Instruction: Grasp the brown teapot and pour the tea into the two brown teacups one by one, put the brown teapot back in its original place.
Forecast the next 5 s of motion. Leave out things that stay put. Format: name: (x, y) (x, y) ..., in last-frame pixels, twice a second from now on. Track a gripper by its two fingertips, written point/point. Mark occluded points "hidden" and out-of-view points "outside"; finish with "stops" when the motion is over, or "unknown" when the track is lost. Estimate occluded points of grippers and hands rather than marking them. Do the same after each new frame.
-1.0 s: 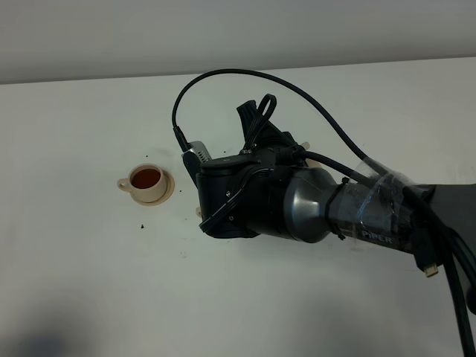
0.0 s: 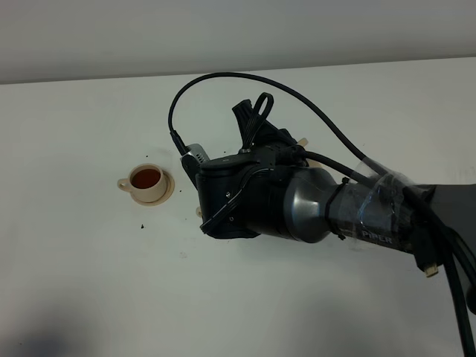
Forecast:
brown teapot: (269, 174) (268, 173) (266, 172) (266, 172) hidden hidden hidden hidden (283, 170) (292, 161) (291, 167)
black robot gripper: (290, 161)/(286, 152) (289, 158)/(283, 150) (287, 157)/(281, 149) (287, 156)/(281, 148) (291, 169)/(289, 158) (272, 182)/(273, 172) (282, 184)/(286, 176) (294, 186)/(300, 179) (306, 188)/(313, 182) (313, 179)/(321, 173) (310, 184)/(319, 178)

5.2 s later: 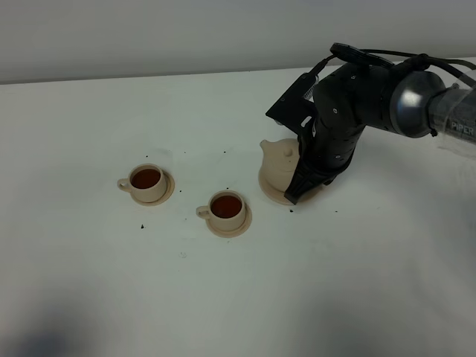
black robot gripper: (309, 184)/(318, 178) (307, 188)/(321, 182) (309, 190)/(328, 189) (348, 211)/(375, 215) (398, 275)/(434, 275) outside outside outside outside outside outside

